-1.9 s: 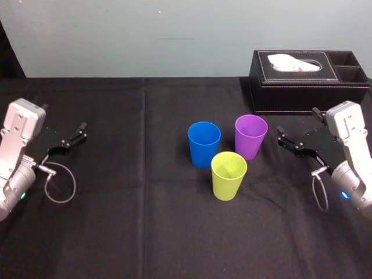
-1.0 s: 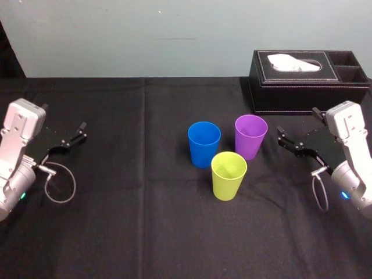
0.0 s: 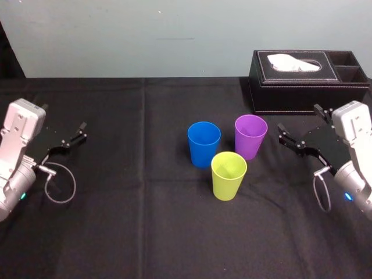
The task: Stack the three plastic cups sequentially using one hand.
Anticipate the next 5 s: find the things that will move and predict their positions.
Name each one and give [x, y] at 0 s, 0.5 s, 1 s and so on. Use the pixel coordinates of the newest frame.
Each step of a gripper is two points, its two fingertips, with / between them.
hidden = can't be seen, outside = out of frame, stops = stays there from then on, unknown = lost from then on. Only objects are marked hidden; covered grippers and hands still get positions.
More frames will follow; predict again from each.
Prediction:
lime green plastic cup: [228, 176] [228, 176] [228, 176] [228, 176] [228, 175] [227, 174] [228, 176] [227, 176] [227, 173] [231, 150] [232, 113]
robot's right gripper: [280, 124]/[313, 108] [271, 143]/[303, 125] [255, 183]/[283, 161] [235, 192]/[261, 169] [225, 185]/[251, 164] [218, 182]/[243, 161] [212, 182]/[237, 161] [208, 182]/[233, 161] [212, 179]/[230, 163] [219, 153]/[238, 138] [214, 113]/[235, 97]

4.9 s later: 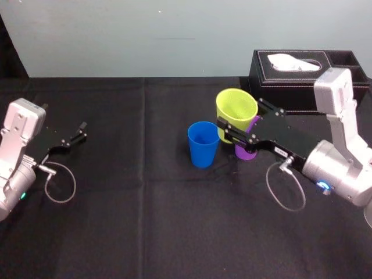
lime green plastic cup: [235, 115] [220, 105] [213, 107] [206, 111] [206, 116] [205, 120] [204, 135] [203, 140] stops
robot's right gripper: [218, 118]/[238, 101] [203, 107]/[222, 92] [197, 110]/[216, 95] [191, 113]/[209, 99] [191, 119]/[209, 104] [191, 125]/[209, 111] [189, 126]/[212, 108] [191, 123]/[216, 104] [215, 131]/[242, 110] [242, 164]/[269, 147] [249, 168]/[277, 152]

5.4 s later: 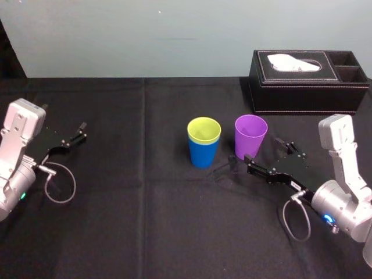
purple plastic cup: [250, 137] [250, 137] [250, 137] [250, 137] [250, 137] [249, 137] [250, 129] [251, 107] [235, 88] [212, 92] [209, 101]
robot's right gripper: [245, 156]/[274, 142] [243, 150]/[271, 138] [236, 148]/[263, 135] [235, 143]/[262, 130] [231, 142]/[258, 129] [233, 141]/[256, 130] [236, 137]/[255, 128] [240, 107]/[260, 97] [218, 86]/[238, 74] [195, 99]/[214, 87] [193, 108]/[211, 96]

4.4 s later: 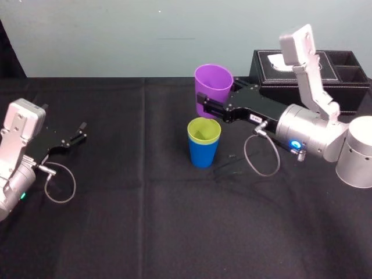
purple plastic cup: [212, 91] [210, 99] [207, 108] [204, 114] [204, 117] [204, 132] [204, 136] stops
robot's right gripper: [197, 96]/[216, 84] [193, 107]/[211, 95] [193, 113]/[211, 101] [191, 119]/[208, 107] [191, 122]/[209, 110] [189, 124]/[211, 108] [198, 112]/[224, 97] [237, 102]/[268, 93] [250, 120]/[281, 113] stops

